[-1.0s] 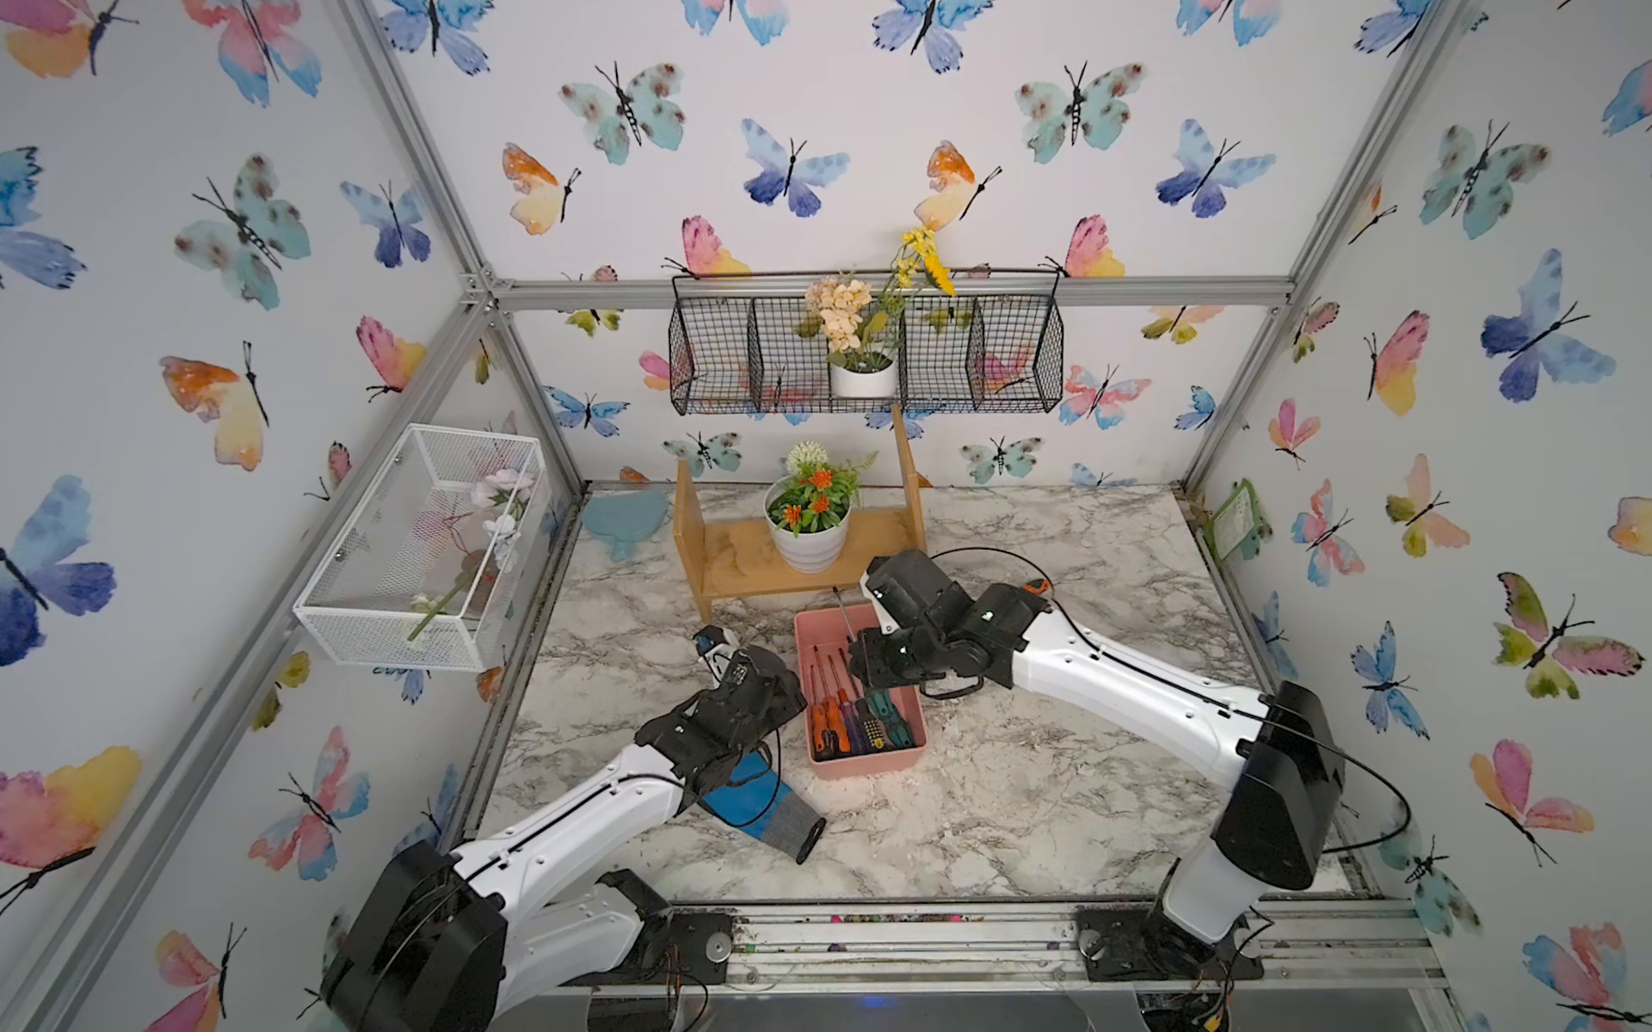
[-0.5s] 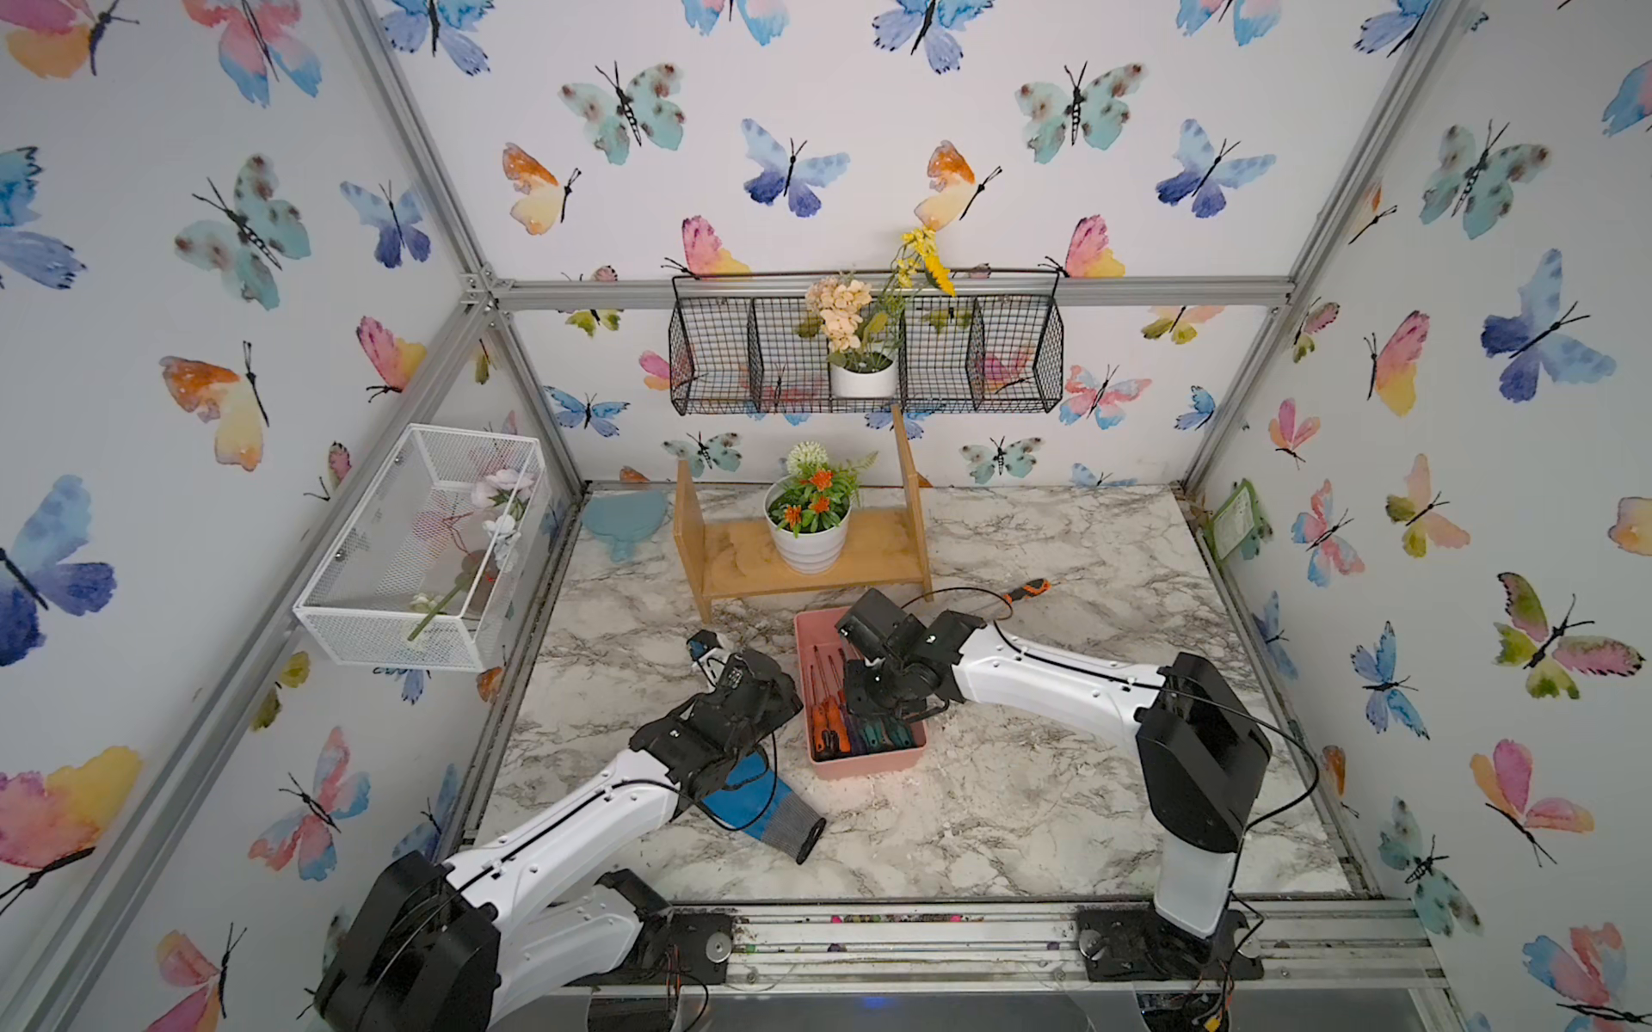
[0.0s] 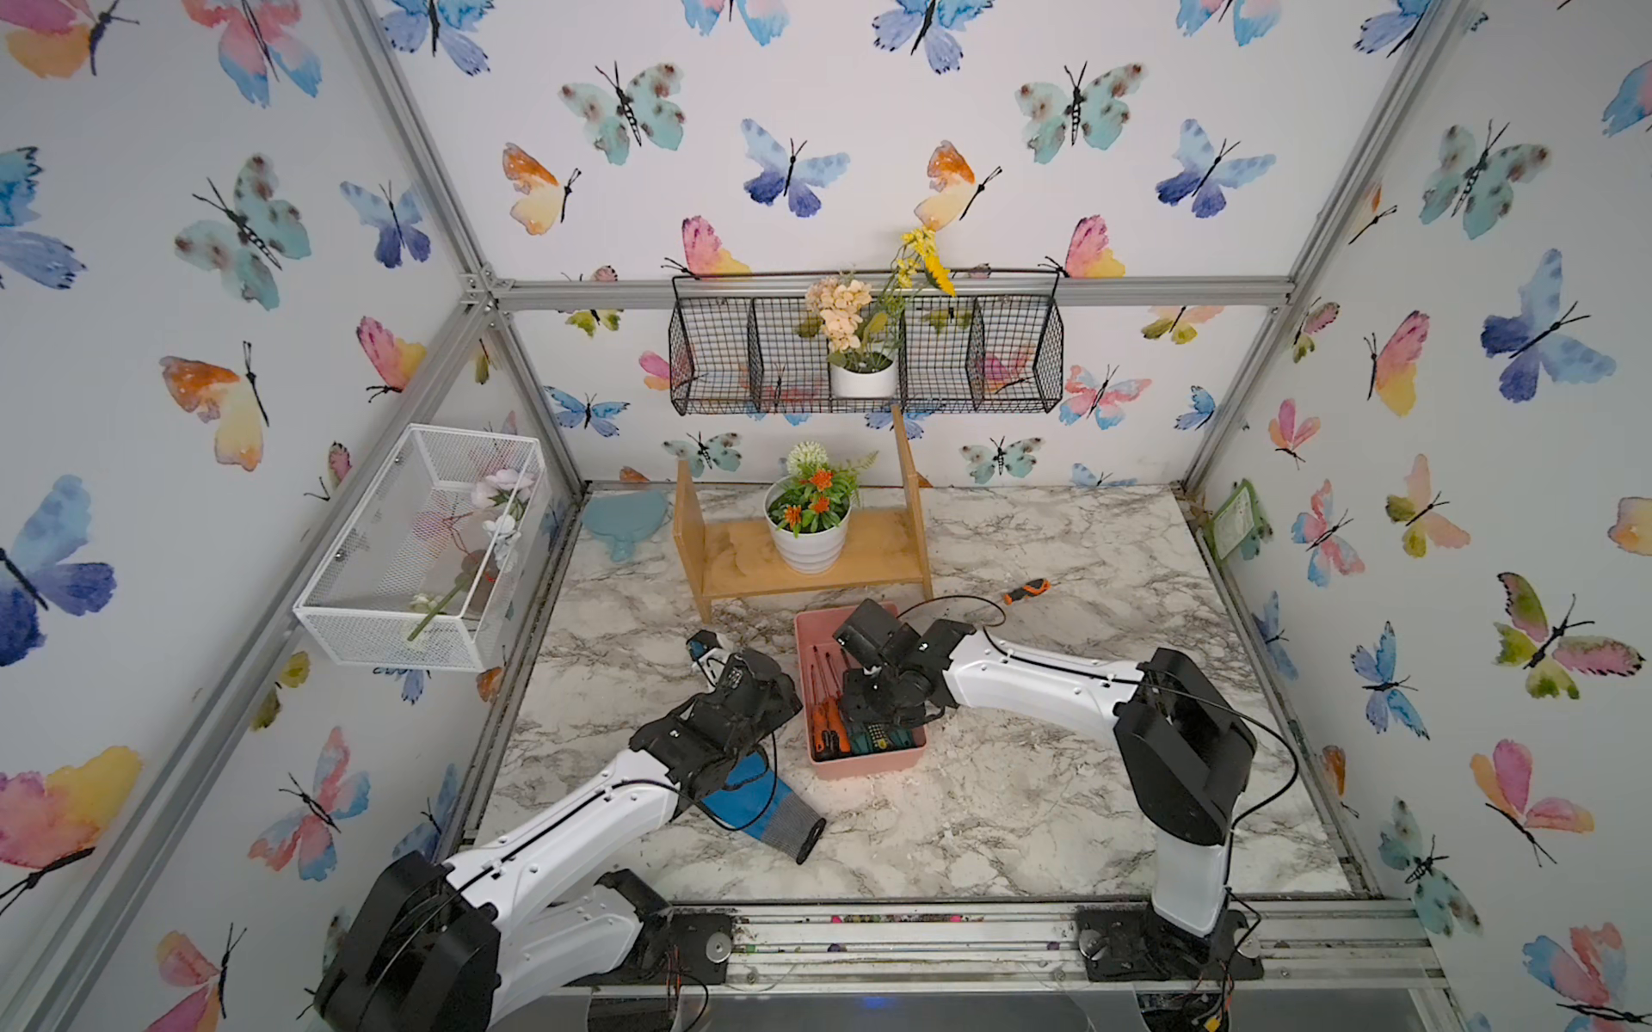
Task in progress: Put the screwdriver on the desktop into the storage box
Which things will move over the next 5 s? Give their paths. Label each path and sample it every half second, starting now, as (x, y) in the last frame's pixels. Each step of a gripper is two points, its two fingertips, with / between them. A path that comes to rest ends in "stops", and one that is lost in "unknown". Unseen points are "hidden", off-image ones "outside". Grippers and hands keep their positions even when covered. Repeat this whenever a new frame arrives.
small orange and black screwdriver: (1022, 591) (1022, 591) (1022, 591) (1022, 591) (1022, 598) (1025, 624) (1021, 652) (1010, 677) (1003, 693) (999, 699) hidden
right gripper: (860, 735)/(849, 717) (957, 654)/(959, 631) (1027, 591)/(1033, 569) (1017, 565)/(1017, 549) (1023, 587)/(1021, 572) (1034, 607)/(1034, 589) (1022, 630)/(1024, 611) (996, 661)/(996, 645) (988, 697)/(980, 679) (990, 707)/(978, 690) (933, 710)/(925, 694)

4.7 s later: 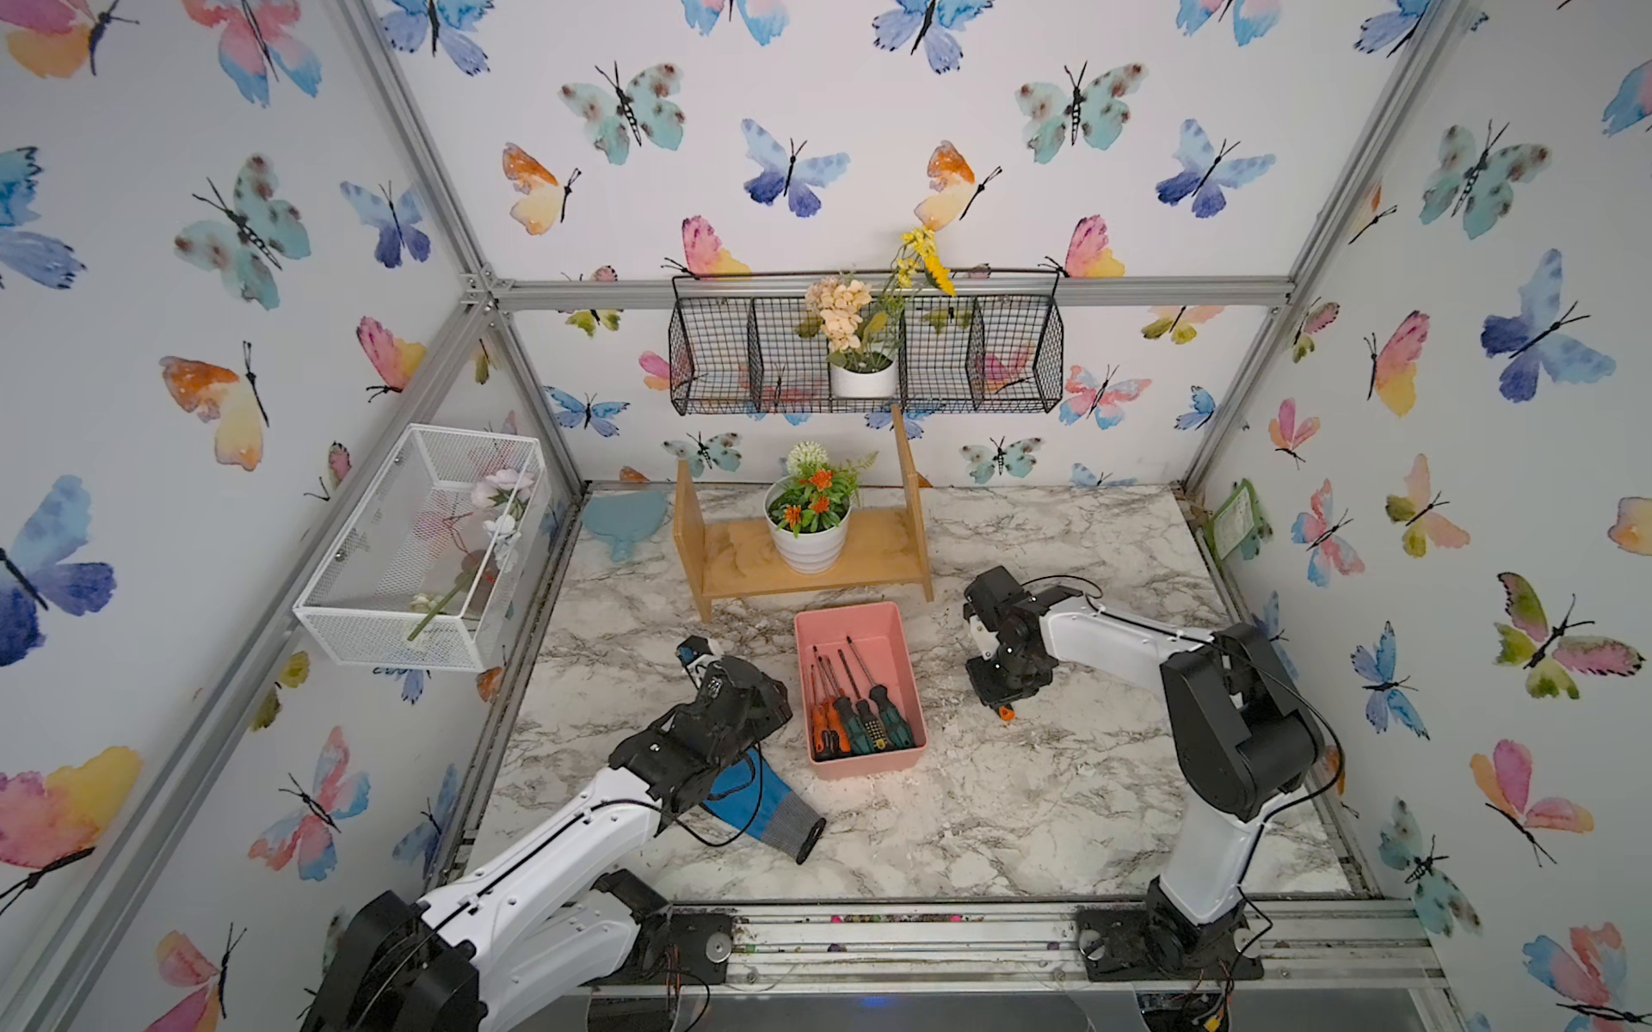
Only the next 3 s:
small orange and black screwdriver: (999, 699) hidden (878, 728) stops
left gripper: (790, 715)/(780, 694) (786, 715)/(775, 694) (777, 715)/(765, 690) (749, 701)/(728, 673) (661, 686)/(689, 651) (582, 675)/(663, 634) (590, 671)/(677, 632)
right gripper: (989, 707)/(978, 691) (885, 713)/(879, 696) (857, 733)/(849, 709) (934, 677)/(931, 623) (1025, 655)/(1070, 627) (1091, 648)/(1182, 656) (1090, 625)/(1180, 644)

